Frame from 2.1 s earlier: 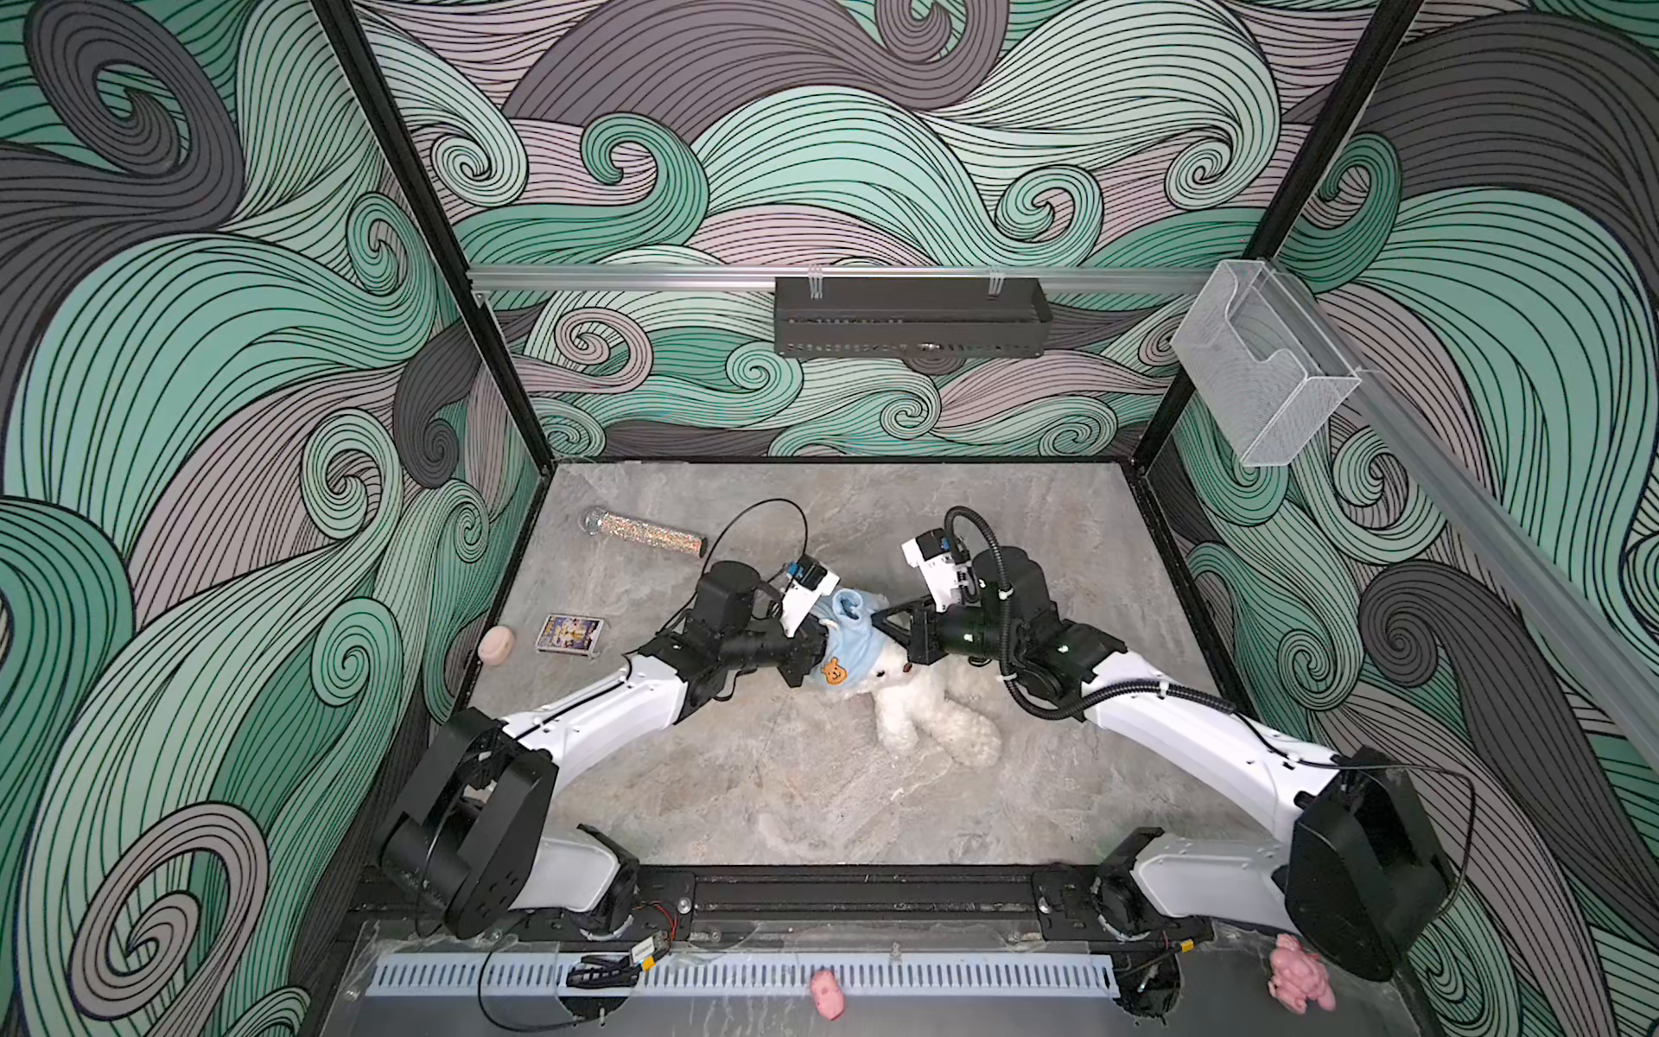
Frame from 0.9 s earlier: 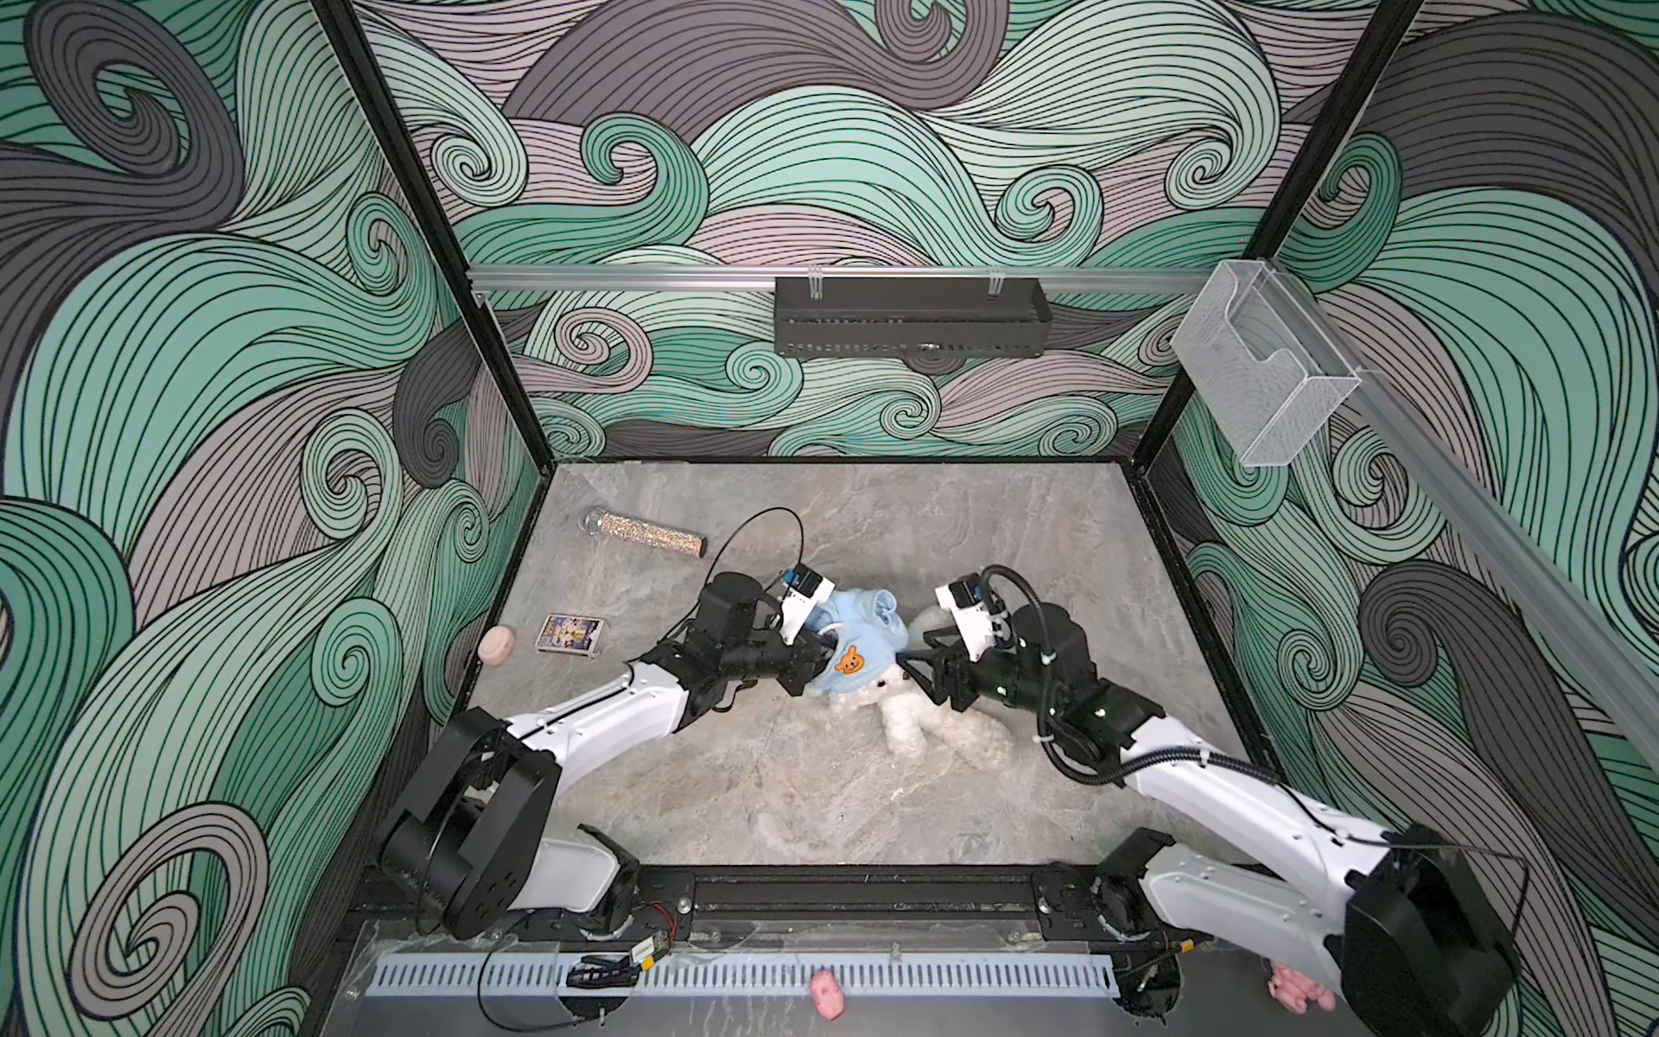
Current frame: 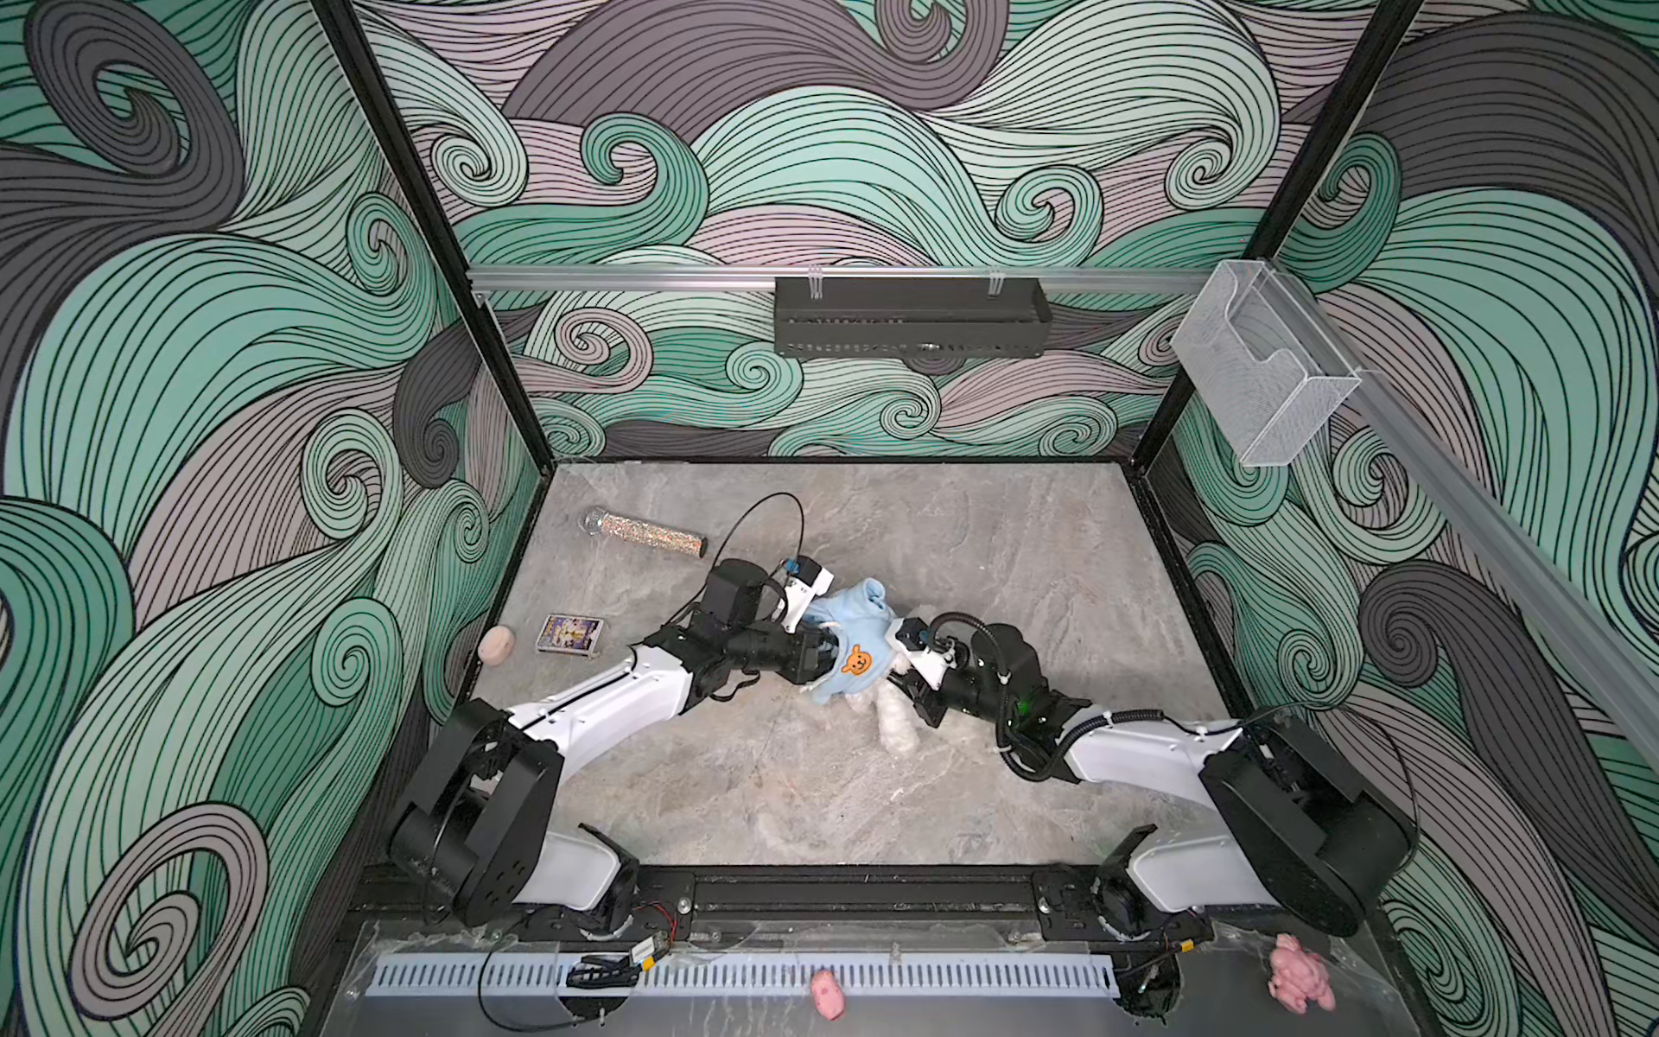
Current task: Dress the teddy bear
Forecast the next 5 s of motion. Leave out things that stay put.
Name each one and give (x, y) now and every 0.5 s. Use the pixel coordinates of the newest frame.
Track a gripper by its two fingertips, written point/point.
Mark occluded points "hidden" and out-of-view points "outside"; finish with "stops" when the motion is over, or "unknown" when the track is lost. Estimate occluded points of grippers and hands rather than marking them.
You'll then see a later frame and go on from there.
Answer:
white teddy bear: (907, 669) (907, 669) (907, 669) (907, 669) (911, 672) (913, 672) (910, 662) (910, 642) stops
robot's left gripper: (844, 651)/(854, 656) (806, 624)/(838, 636) (826, 648)/(833, 653) (838, 644)/(853, 656) (856, 654)/(874, 671) (870, 662)/(885, 672) (867, 647)/(868, 647) stops
robot's right gripper: (878, 668)/(884, 657) (883, 666)/(888, 658) (884, 665)/(889, 658) (884, 666)/(888, 659) (886, 669)/(890, 662) (882, 663)/(886, 657) (882, 664)/(904, 641) (895, 677)/(918, 658) (867, 669)/(875, 666) (884, 655)/(885, 655) (927, 674)/(928, 674)

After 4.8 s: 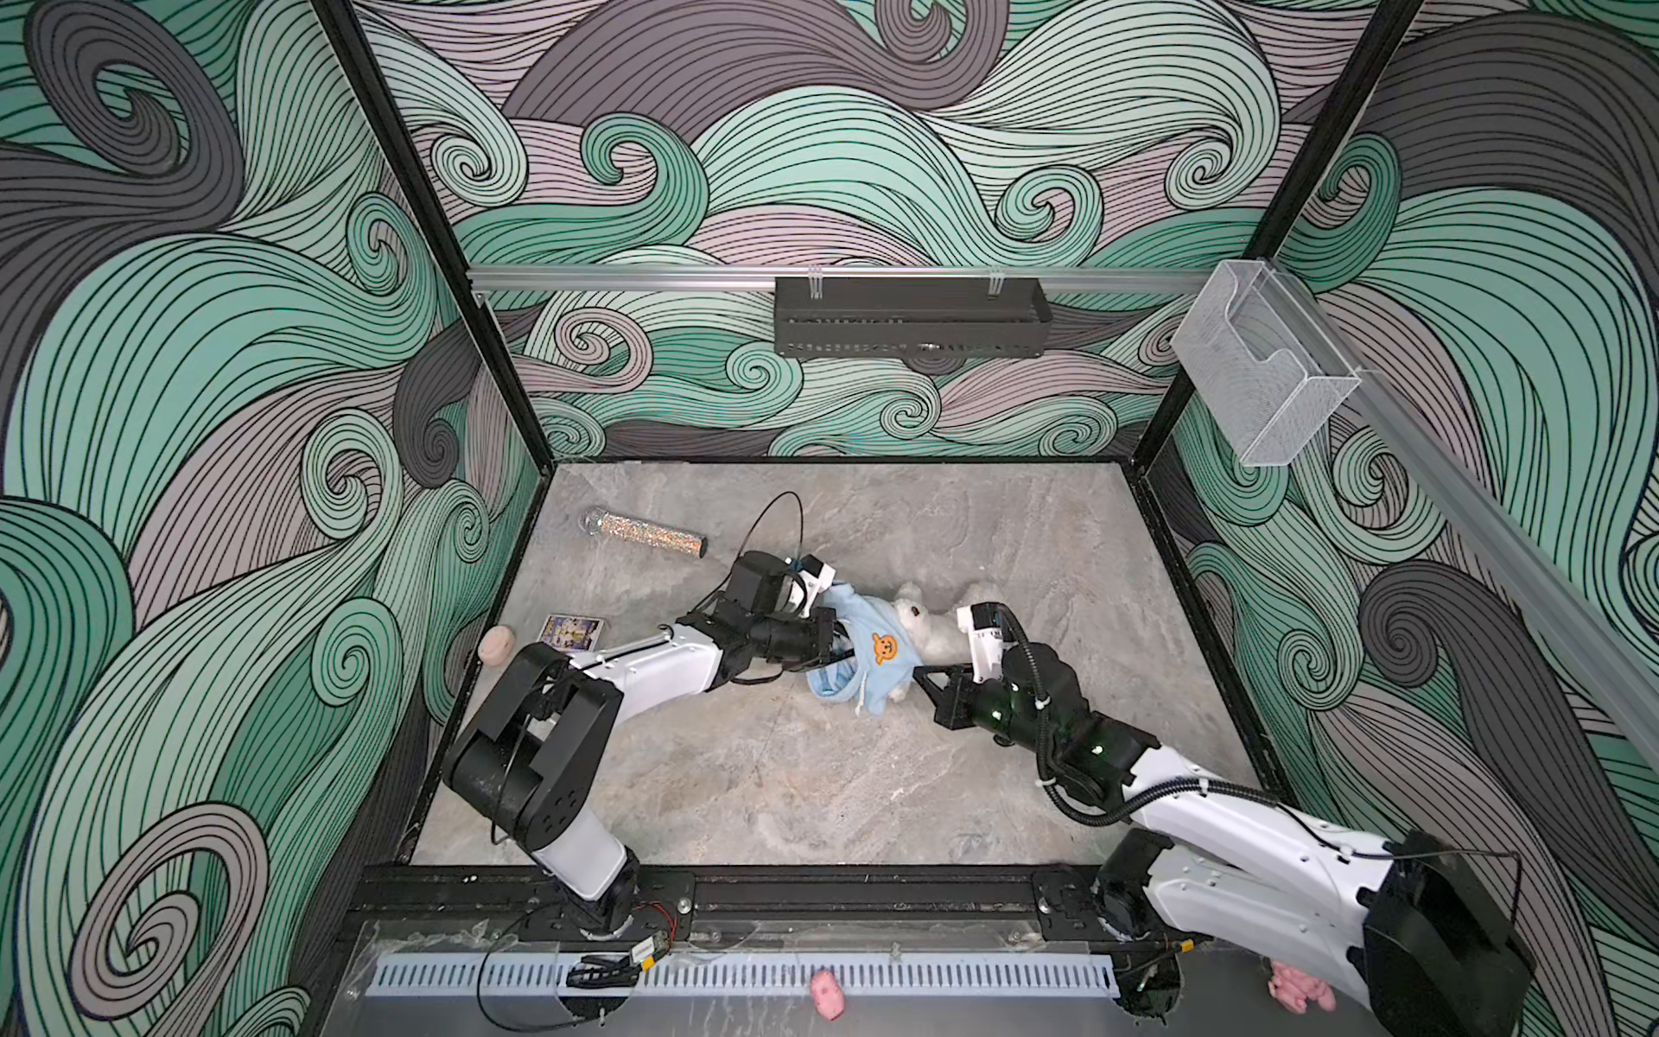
robot's right gripper: (916, 672)/(917, 671) (940, 662)/(941, 662) (893, 668)/(901, 664) (879, 683)/(887, 676) (905, 679)/(906, 679) (944, 663)/(944, 663) (929, 672)/(939, 669) (896, 642)/(908, 636) (894, 634)/(909, 627) (895, 625)/(896, 625) (949, 625)/(949, 626)

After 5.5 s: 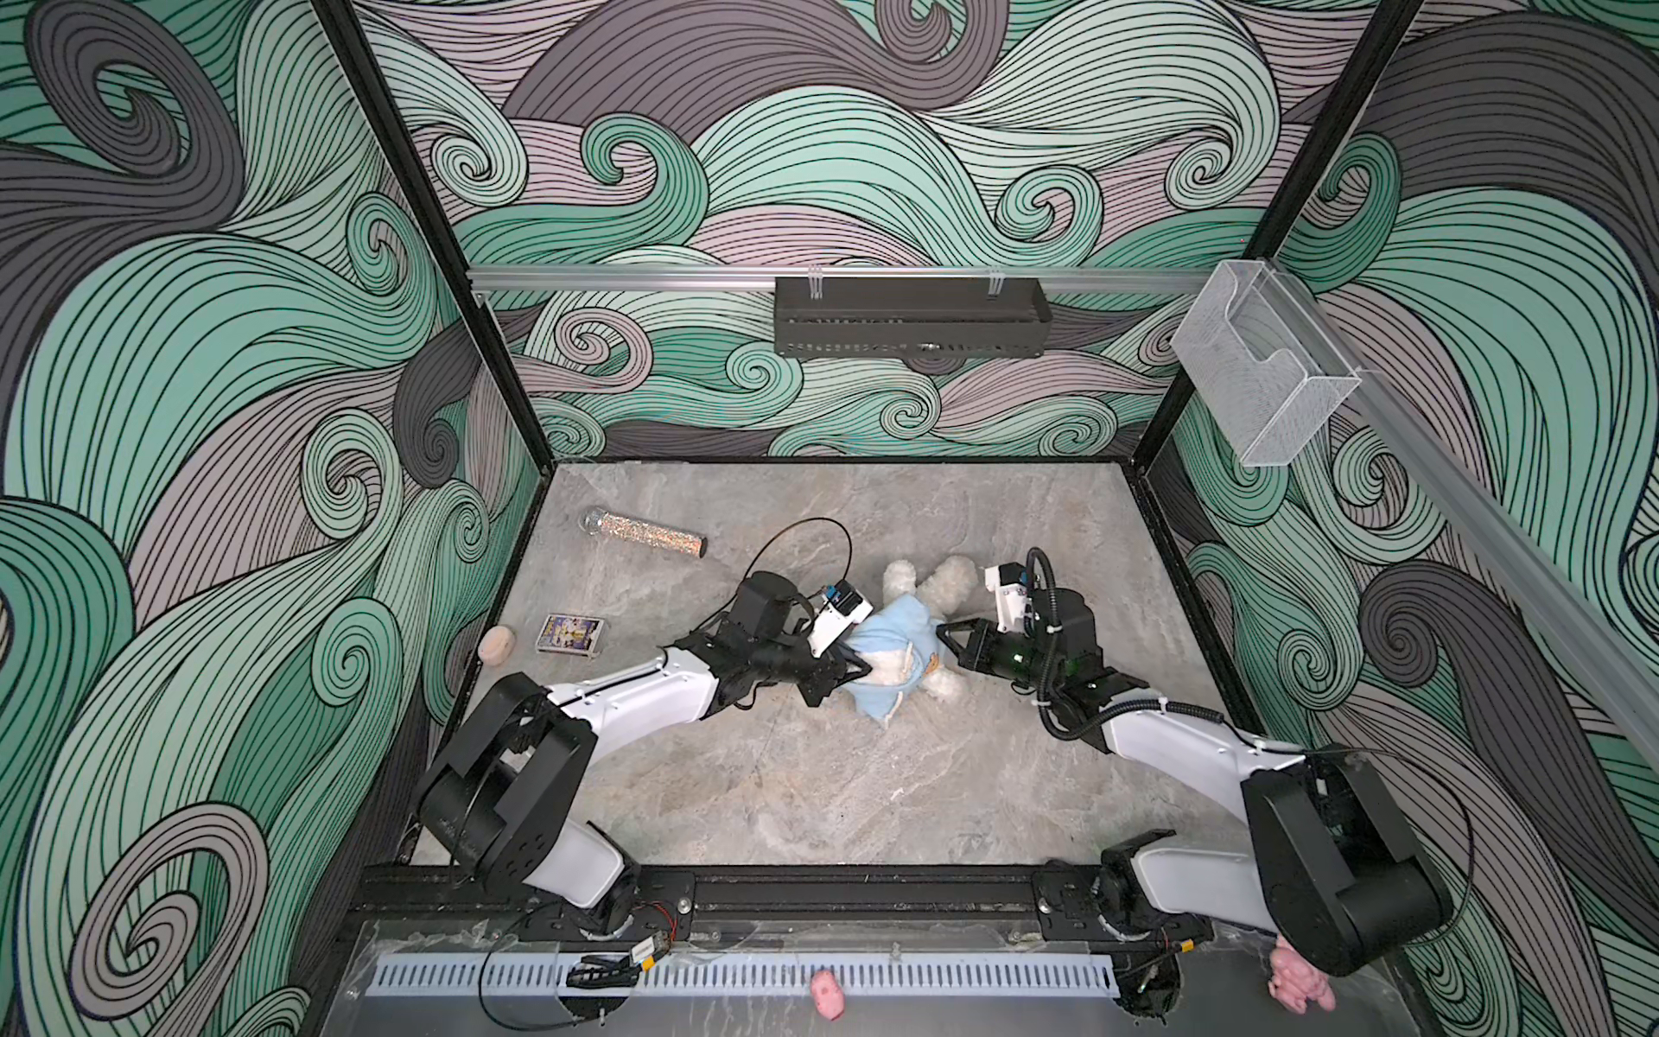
white teddy bear: (912, 630) (910, 626) (905, 619) (905, 612) (907, 605) (913, 596) (919, 586) (927, 593) stops
light blue hoodie: (892, 651) (896, 656) (888, 657) (878, 652) (875, 639) (878, 622) (880, 606) (886, 608) (889, 612) (895, 606) (903, 603)
robot's left gripper: (868, 669)/(869, 670) (868, 678)/(869, 680) (865, 679)/(866, 680) (857, 674)/(875, 688) (861, 656)/(883, 665) (879, 651)/(881, 651) (871, 612)/(872, 610) (874, 626)/(875, 624) (881, 626)/(881, 624) (881, 624)/(881, 622) (879, 612)/(880, 610)
robot's right gripper: (941, 629)/(941, 630) (951, 654)/(951, 655) (915, 644)/(923, 645) (907, 640)/(915, 640) (898, 636)/(905, 637) (910, 635)/(930, 633) (928, 663)/(950, 648) (912, 671)/(923, 659) (899, 656)/(911, 644) (922, 643)/(923, 643) (966, 612)/(967, 612)

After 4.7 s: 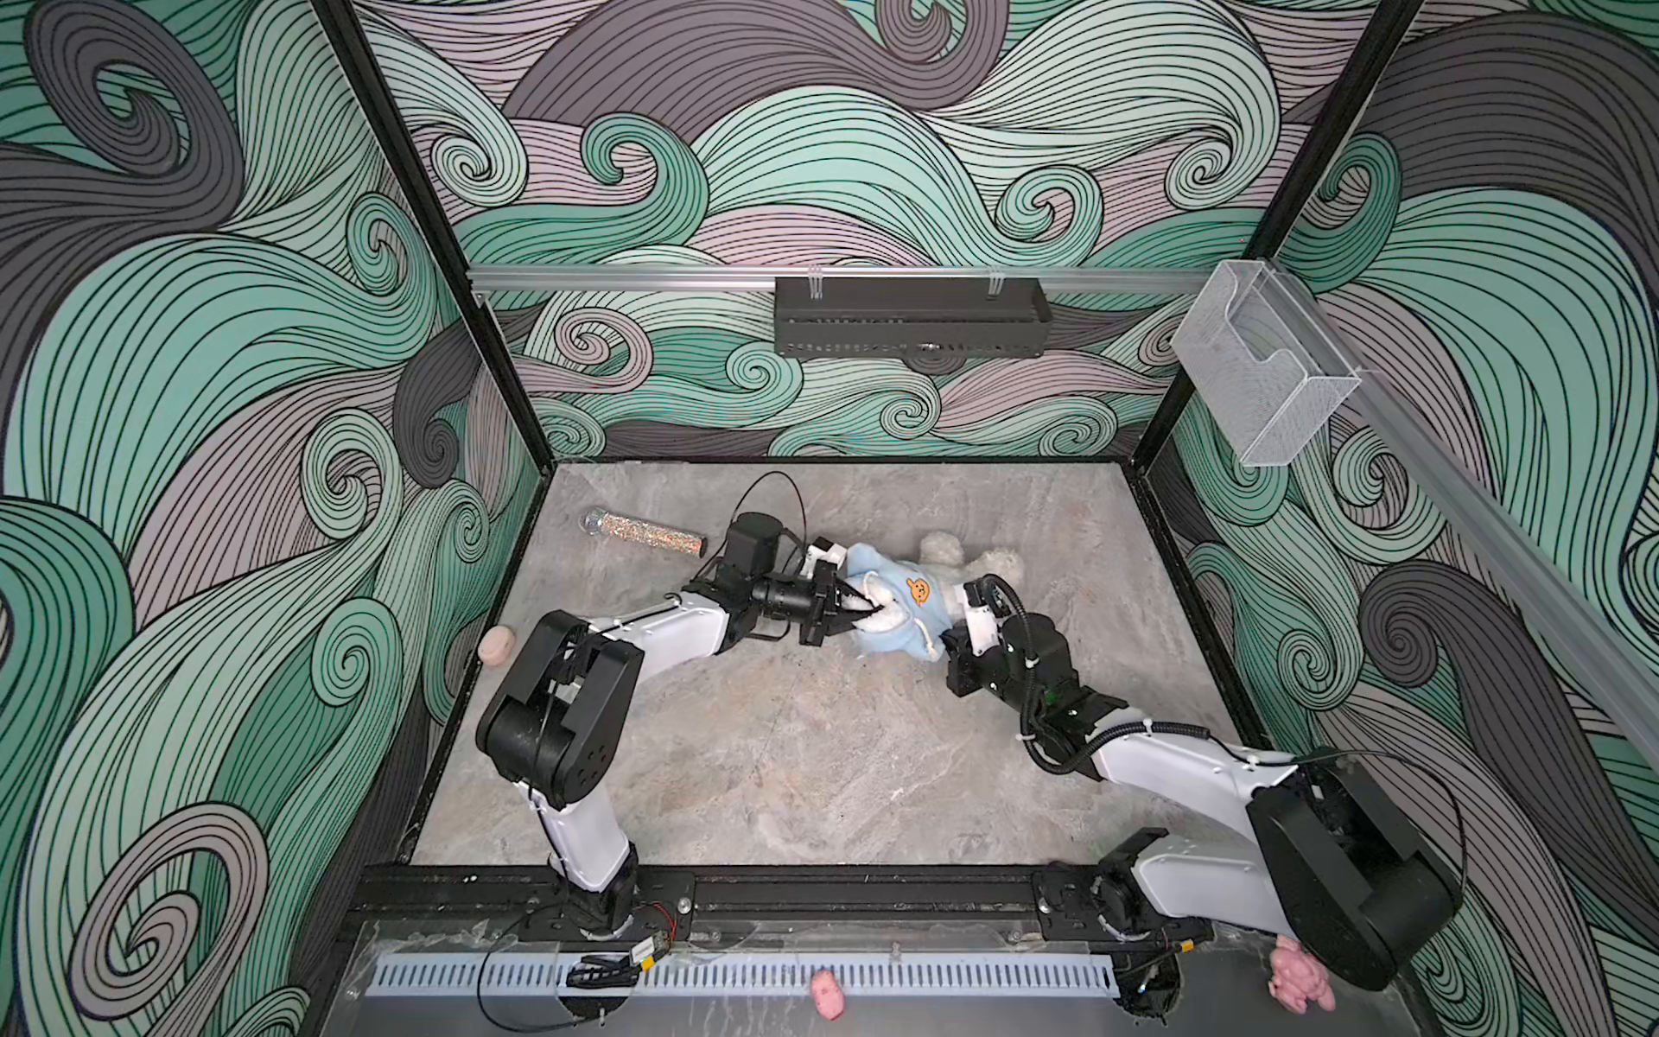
white teddy bear: (933, 588) (933, 584) (927, 608) (926, 643) (930, 639) (950, 642) (948, 646) (950, 659) (946, 667) (941, 676) (938, 682)
light blue hoodie: (900, 601) (906, 604) (898, 627) (900, 648) (912, 646) (941, 648) (937, 649) (936, 664) (928, 671) (920, 679) (917, 682)
robot's left gripper: (881, 616)/(882, 614) (874, 621)/(875, 620) (871, 643)/(873, 644) (868, 658)/(869, 660) (868, 657)/(869, 660) (890, 677)/(890, 680) (900, 677)/(899, 680) (881, 679)/(882, 682) (869, 676)/(869, 679) (869, 683)/(869, 686) (849, 676)/(853, 700)
robot's right gripper: (942, 632)/(943, 632) (972, 613)/(973, 612) (973, 644)/(994, 639) (936, 627)/(950, 626) (922, 639)/(923, 639) (999, 632)/(999, 633) (1008, 609)/(1009, 610) (987, 630)/(988, 631) (929, 624)/(957, 602) (889, 656)/(894, 650) (904, 649)/(904, 648)

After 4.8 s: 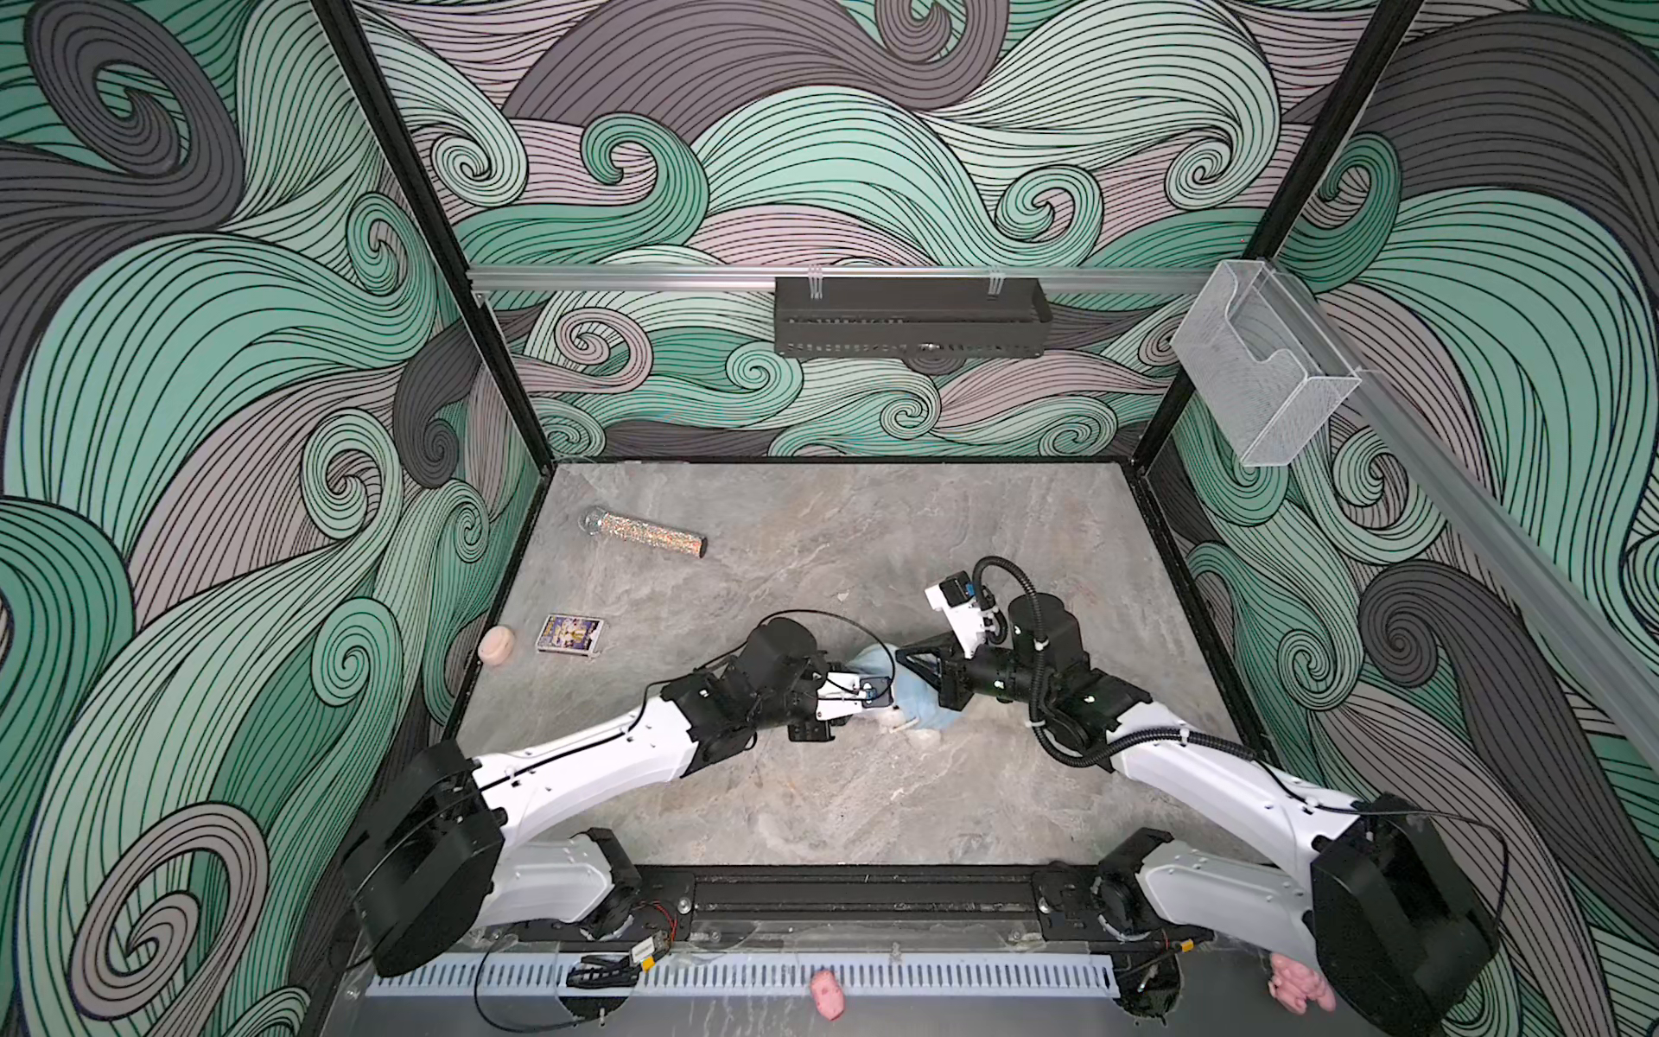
robot's left gripper: (857, 677)/(859, 699) (853, 680)/(857, 705) (873, 668)/(881, 697) (889, 666)/(890, 668) (894, 659)/(895, 661) (861, 655)/(862, 657) (859, 658)/(860, 660) (860, 661)/(861, 662) (861, 656)/(862, 658) (864, 662)/(865, 664) (848, 649)/(866, 681)
robot's right gripper: (899, 654)/(900, 653) (905, 646)/(906, 645) (906, 643)/(907, 643) (912, 634)/(913, 634) (955, 636)/(956, 636) (993, 638)/(994, 638) (906, 620)/(930, 606) (889, 637)/(908, 626) (906, 620)/(907, 620) stops

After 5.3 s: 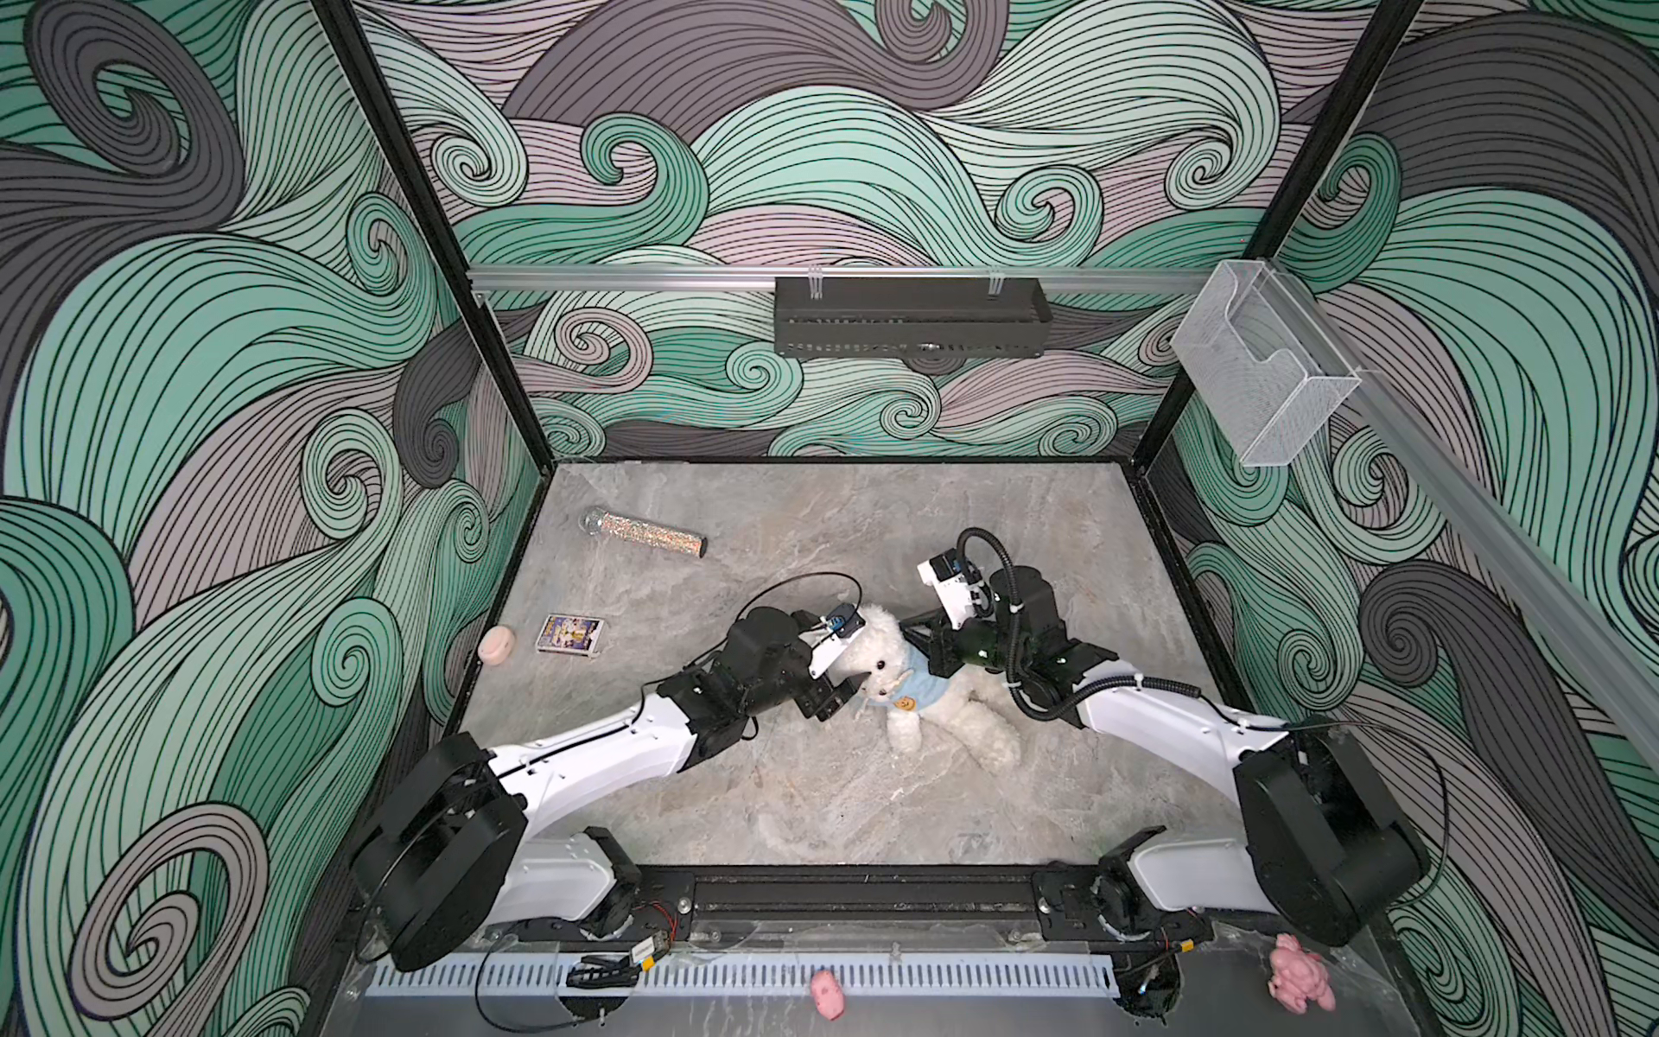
white teddy bear: (923, 682) (925, 682) (920, 671) (853, 612) (889, 607) (894, 596) (896, 591) (897, 586) (905, 594) stops
light blue hoodie: (915, 674) (918, 677) (912, 661) (845, 614) (879, 617) (884, 607) (892, 605) (900, 604) (923, 612) stops
robot's left gripper: (834, 626)/(867, 673) (861, 631)/(880, 664) (861, 645)/(862, 646) (802, 601)/(804, 600) (824, 596)/(824, 594) (827, 592)/(827, 591) (828, 590)/(829, 588) (825, 607)/(825, 605) (823, 613)/(824, 612) (819, 614)/(820, 613) (808, 619)/(810, 619)
robot's right gripper: (898, 627)/(898, 627) (891, 630)/(892, 629) (927, 597)/(947, 592) (890, 672)/(902, 659) (883, 674)/(888, 670) (886, 640)/(895, 633) (899, 617)/(900, 616) (962, 606)/(963, 606) (988, 612)/(989, 611) (996, 613)/(997, 613) (947, 627)/(947, 626)

